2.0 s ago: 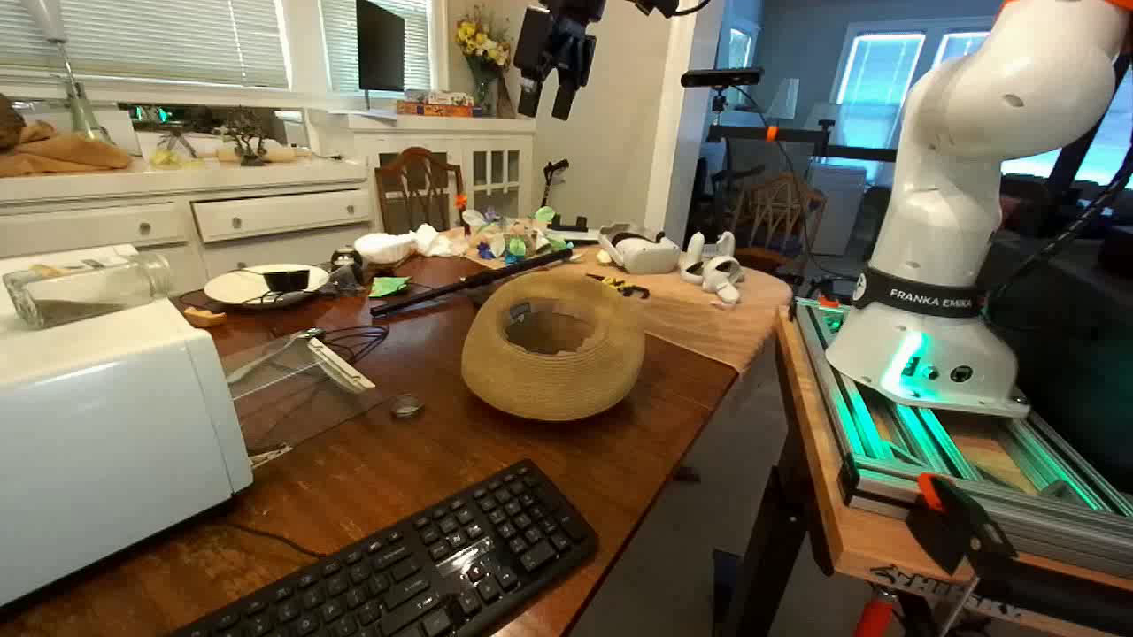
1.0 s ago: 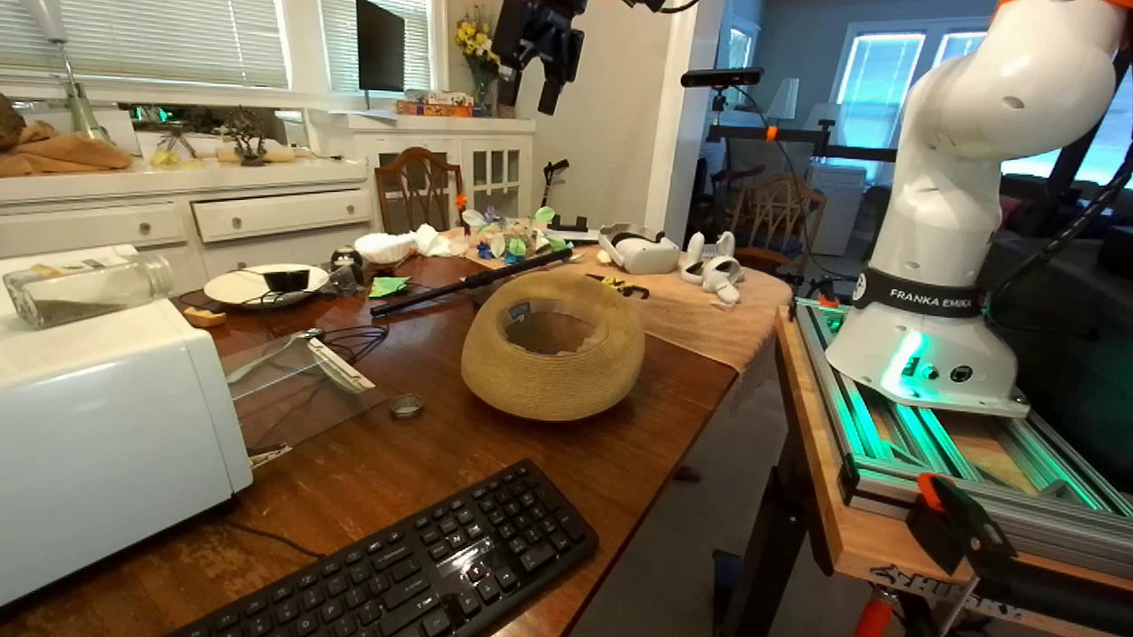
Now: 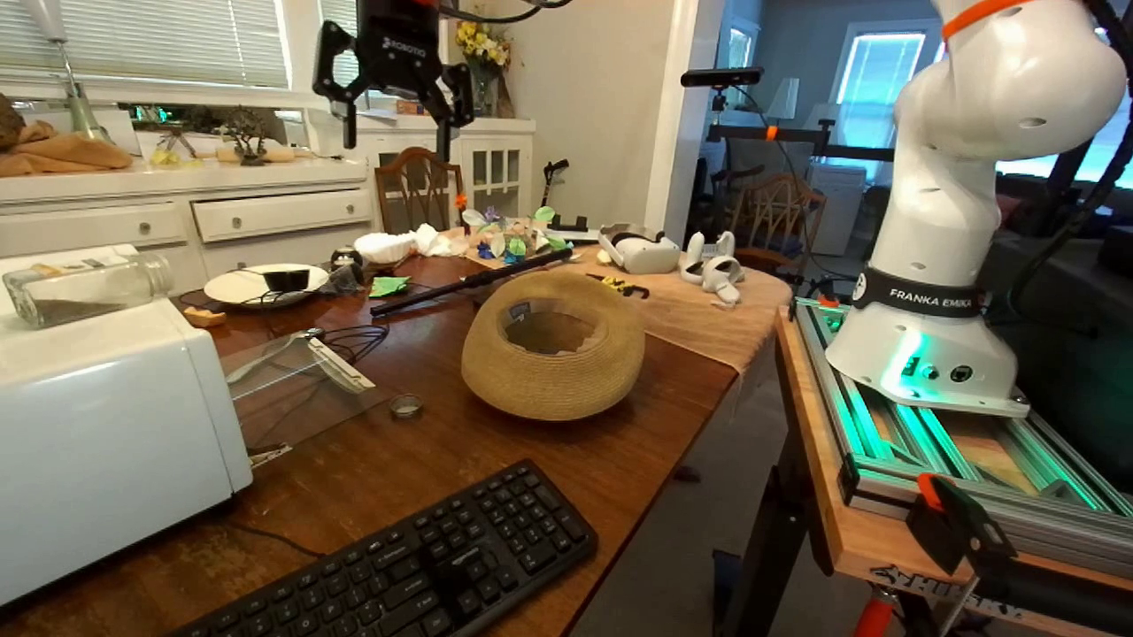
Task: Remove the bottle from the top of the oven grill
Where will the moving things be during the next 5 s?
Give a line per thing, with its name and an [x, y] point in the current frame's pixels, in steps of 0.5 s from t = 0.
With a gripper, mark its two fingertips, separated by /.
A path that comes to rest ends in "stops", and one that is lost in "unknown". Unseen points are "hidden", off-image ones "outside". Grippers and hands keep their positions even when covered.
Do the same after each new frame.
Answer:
gripper: [440, 164]/[356, 150] [360, 181]/[263, 166] [291, 177]/[202, 164] [299, 207]/[220, 200] [300, 214]/[224, 210] [287, 245]/[214, 253] [251, 226]/[168, 238] [201, 238]/[121, 238] [192, 240]/[120, 232] [167, 274]/[94, 264] [114, 260]/[43, 245]

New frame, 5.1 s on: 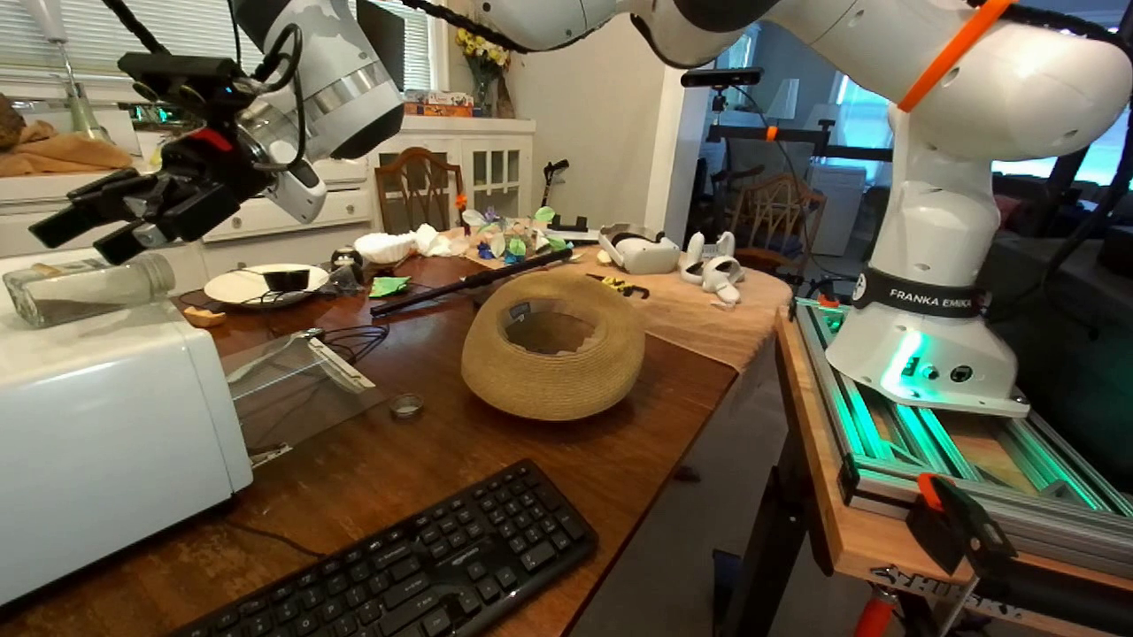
clear glass spice bottle: [88, 290] [87, 291] [84, 291] [98, 269] [156, 200] [263, 163] [350, 190] [397, 236] [428, 283] [389, 298] [356, 292]
gripper: [106, 260]/[43, 243] [113, 286]/[63, 268] [93, 304]/[62, 290] [99, 296]/[74, 285] [170, 215]/[142, 200] [283, 173]/[257, 164] [376, 194]/[352, 192] [437, 250]/[416, 255] [450, 288]/[430, 294] [407, 309]/[386, 308] [372, 304]/[349, 298]

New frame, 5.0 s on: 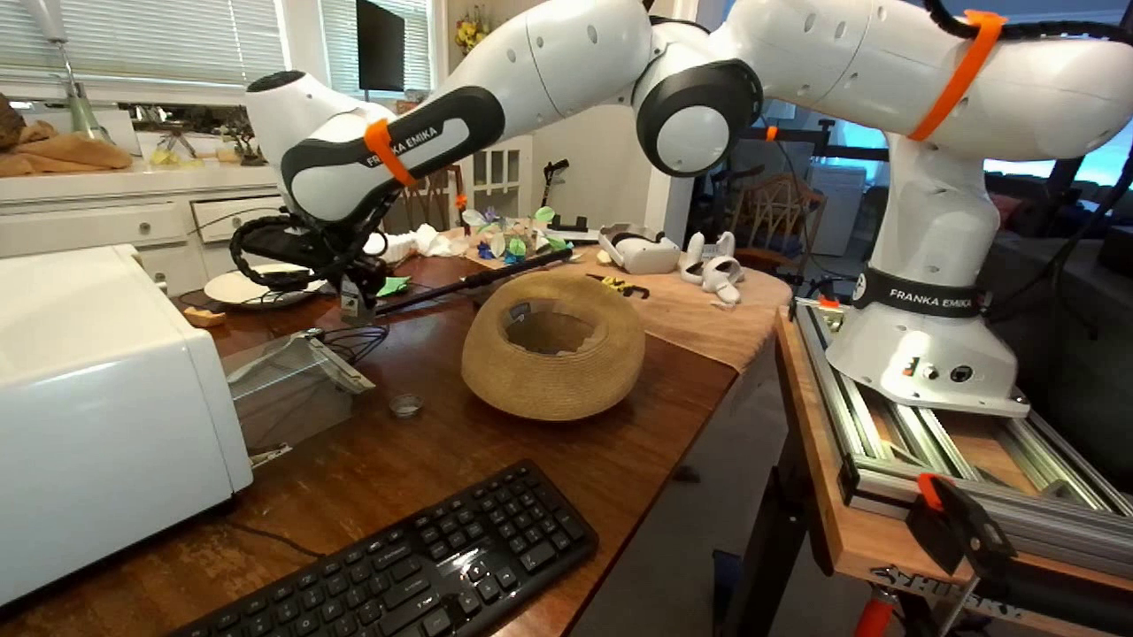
clear glass spice bottle: [356, 292] [361, 292] [368, 296] [368, 308] [372, 311] [380, 309] [389, 307] [397, 305] [393, 315] [384, 319] [382, 320]
gripper: [372, 304]/[349, 298] [375, 301]/[352, 296] [383, 308]/[360, 304] [383, 316]/[361, 310] [385, 317]/[364, 311] [397, 291]/[375, 287] [417, 286]/[395, 287] [417, 313]/[394, 315] [413, 324]/[390, 325] [399, 331]/[377, 330] [394, 330]/[372, 327]

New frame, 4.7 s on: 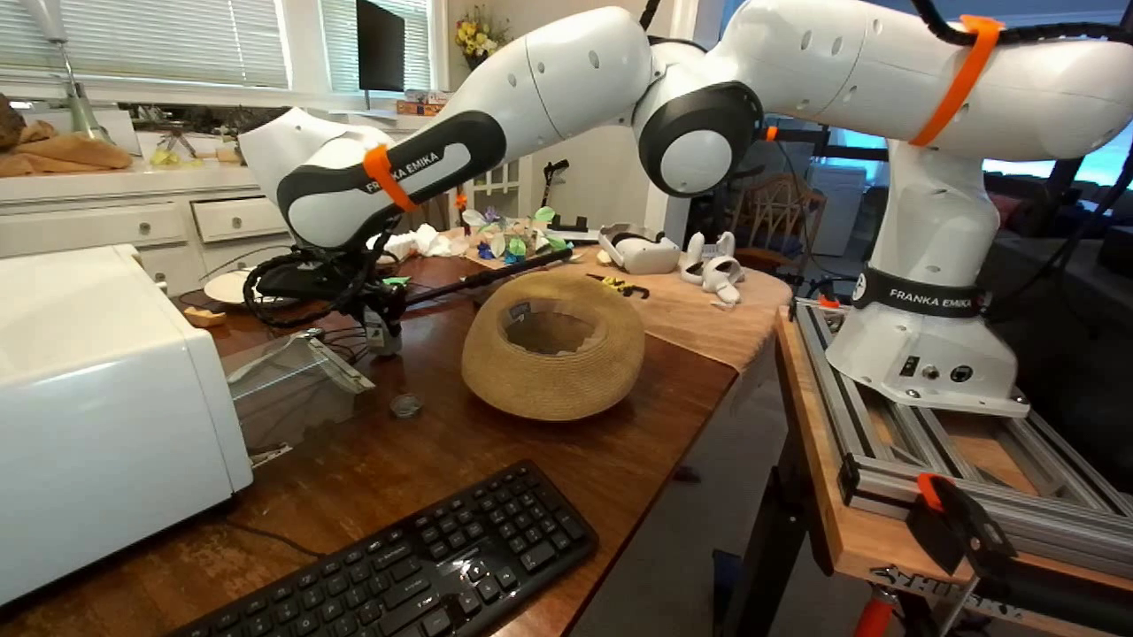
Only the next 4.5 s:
gripper: [397, 330]/[374, 328] [395, 330]/[372, 327] [401, 326]/[379, 324] [404, 325]/[381, 323] [417, 324]/[374, 321] [409, 310]/[365, 307] [395, 274]/[350, 268] [394, 254]/[350, 249] [390, 219]/[337, 222] [397, 203]/[342, 211]

